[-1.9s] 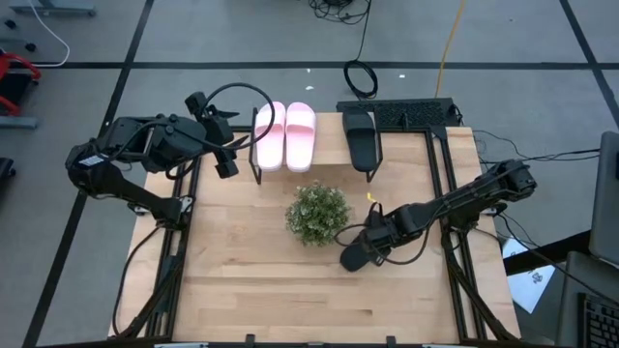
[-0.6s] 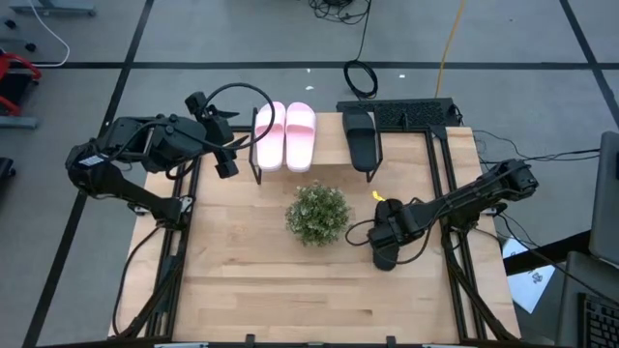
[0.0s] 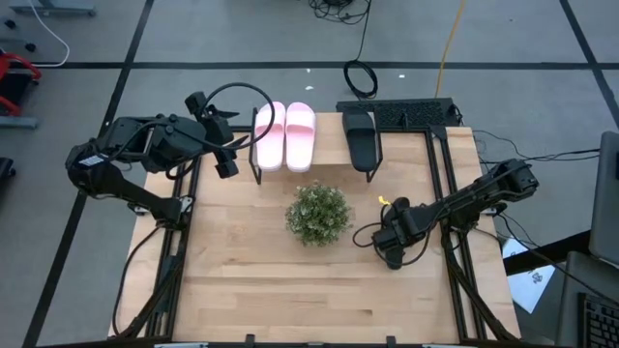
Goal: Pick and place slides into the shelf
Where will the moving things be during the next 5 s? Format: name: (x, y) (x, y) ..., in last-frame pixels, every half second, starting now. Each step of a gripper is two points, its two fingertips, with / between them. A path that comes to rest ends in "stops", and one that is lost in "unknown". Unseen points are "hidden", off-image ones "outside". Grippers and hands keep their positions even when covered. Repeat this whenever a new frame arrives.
black slide sandal: (397, 233) (392, 231) (396, 230) (396, 230) (396, 230) (396, 230) (396, 230) (396, 230) (392, 222) (393, 221) (392, 217)
robot's right gripper: (409, 231)/(409, 230) (409, 224)/(409, 223) (409, 221)/(409, 221) (402, 226)/(407, 219) (402, 231)/(408, 222) (404, 231)/(409, 222) (406, 228)/(412, 219) (403, 223)/(408, 214) (401, 215)/(407, 206) (403, 213)/(409, 205) (400, 207)/(405, 198)

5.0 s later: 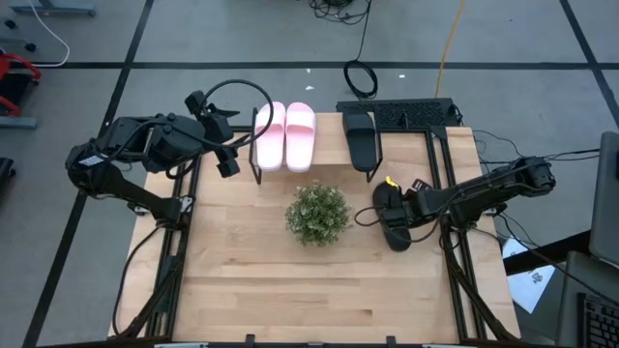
black slide sandal: (392, 217) (389, 211) (389, 211) (389, 211) (389, 211) (393, 218) (398, 227) (392, 221) (371, 194) (350, 167) (335, 146)
robot's right gripper: (400, 207)/(405, 198) (396, 202)/(402, 193) (394, 199)/(399, 190) (392, 198)/(397, 189) (391, 198)/(394, 192) (390, 197)/(390, 197) (399, 206)/(399, 206) (410, 217)/(410, 217) (400, 208)/(400, 208) (366, 155)/(366, 155) (348, 122)/(348, 122)

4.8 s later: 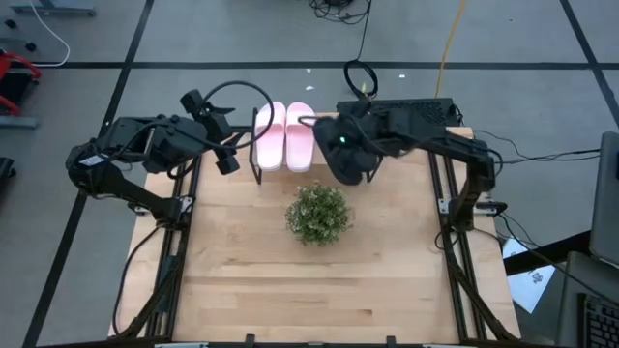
black slide sandal: (338, 151) (332, 140) (328, 130) (328, 131) (328, 135) (331, 136) (332, 137) (331, 137) (330, 137) (331, 138) (335, 140)
robot's right gripper: (351, 132)/(351, 132) (343, 111)/(343, 111) (342, 114)/(342, 114) (343, 114)/(343, 114) (345, 123)/(345, 123) stops

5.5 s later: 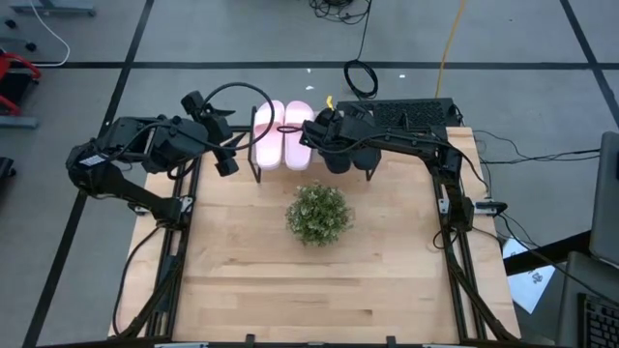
robot's left gripper: (235, 112)/(246, 133) (235, 112)/(246, 133) (236, 114)/(246, 134) (238, 116)/(247, 137) (238, 116)/(247, 137) (238, 116)/(247, 137) (238, 116)/(247, 137) (238, 116)/(247, 137) (238, 116)/(248, 136) (241, 117)/(251, 137) (252, 121)/(261, 141)
robot's right gripper: (342, 123)/(342, 123) (342, 124)/(342, 123) (335, 126)/(335, 125) (331, 128)/(334, 124) (329, 132)/(336, 122) (330, 130)/(337, 120) (330, 130)/(338, 119) (341, 149)/(346, 136) (327, 168)/(327, 154) (331, 178)/(329, 165) (327, 178)/(325, 165)

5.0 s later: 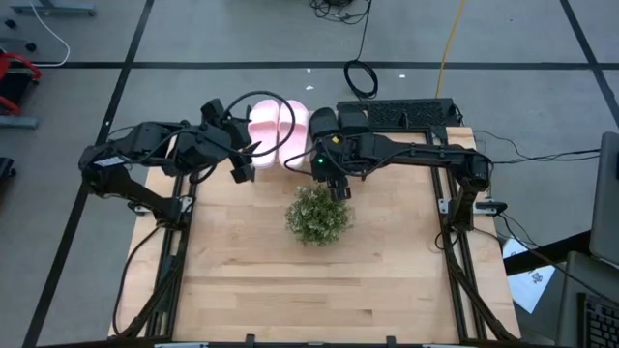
robot's left gripper: (252, 121)/(261, 141) (253, 122)/(262, 142) (253, 122)/(262, 142) (253, 122)/(262, 142) (253, 122)/(262, 142) (254, 122)/(262, 142) (255, 120)/(264, 141) (255, 120)/(264, 141) (256, 121)/(264, 142) (228, 116)/(239, 136) (182, 139)/(191, 152)
robot's right gripper: (327, 178)/(325, 165) (324, 171)/(324, 158) (323, 169)/(323, 156) (324, 174)/(323, 161) (323, 171)/(323, 159) (325, 172)/(324, 159) (323, 168)/(323, 155) (323, 167)/(323, 154) (328, 168)/(329, 155) (349, 157)/(353, 143) (405, 157)/(409, 146)

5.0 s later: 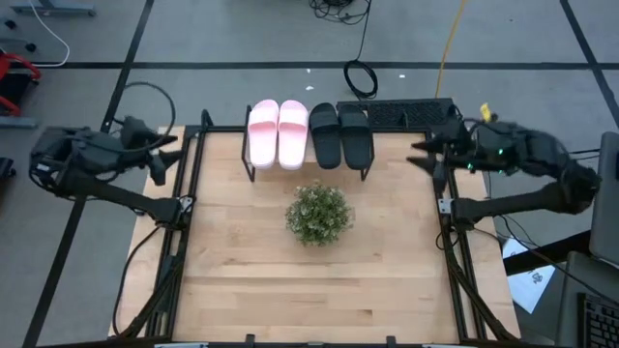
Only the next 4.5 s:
robot's left gripper: (182, 139)/(191, 152) (224, 186)/(225, 201) (233, 195)/(233, 209) (238, 199)/(240, 213) (238, 198)/(240, 212) (240, 203)/(243, 216) (244, 192)/(246, 207) (242, 199)/(243, 215) (237, 198)/(238, 214) (237, 198)/(238, 213)
robot's right gripper: (405, 157)/(409, 146) (405, 212)/(398, 200) (409, 216)/(401, 204) (396, 219)/(390, 207) (387, 215)/(384, 204) (385, 208)/(384, 197) (391, 223)/(386, 211) stops

